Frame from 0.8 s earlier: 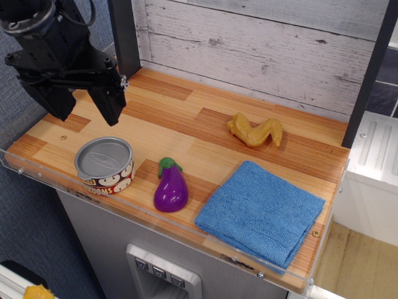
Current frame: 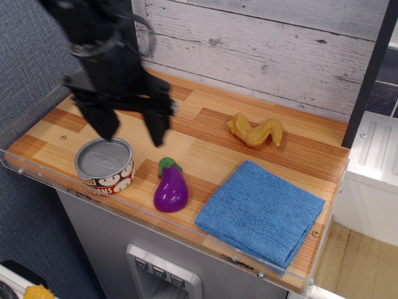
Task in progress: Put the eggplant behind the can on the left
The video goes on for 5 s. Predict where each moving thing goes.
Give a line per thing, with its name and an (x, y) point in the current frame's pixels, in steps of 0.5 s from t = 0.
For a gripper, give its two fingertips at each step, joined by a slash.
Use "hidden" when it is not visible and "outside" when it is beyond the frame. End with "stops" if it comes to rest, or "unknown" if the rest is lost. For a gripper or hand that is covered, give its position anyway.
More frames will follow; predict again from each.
purple toy eggplant: (170, 187) (170, 187) (170, 187) (174, 185) (179, 185) (176, 182) (165, 172) (142, 139) (119, 114) (102, 105) (106, 115)
black robot gripper: (108, 140)/(158, 146) (131, 164)/(181, 168) (149, 185)/(198, 186) (154, 192)/(202, 192) (160, 192)/(204, 191) (158, 190)/(199, 189) (147, 181)/(188, 181) (123, 149)/(165, 146) (101, 124)/(141, 118) (86, 114)/(122, 107) (90, 124)/(125, 118)

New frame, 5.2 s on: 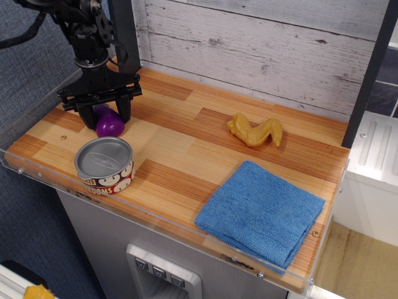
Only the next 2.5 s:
black robot gripper: (92, 128)/(126, 122) (90, 123)/(127, 117) (85, 113)/(127, 107) (79, 103)/(126, 98) (124, 101)/(170, 103) (162, 99)/(205, 104)

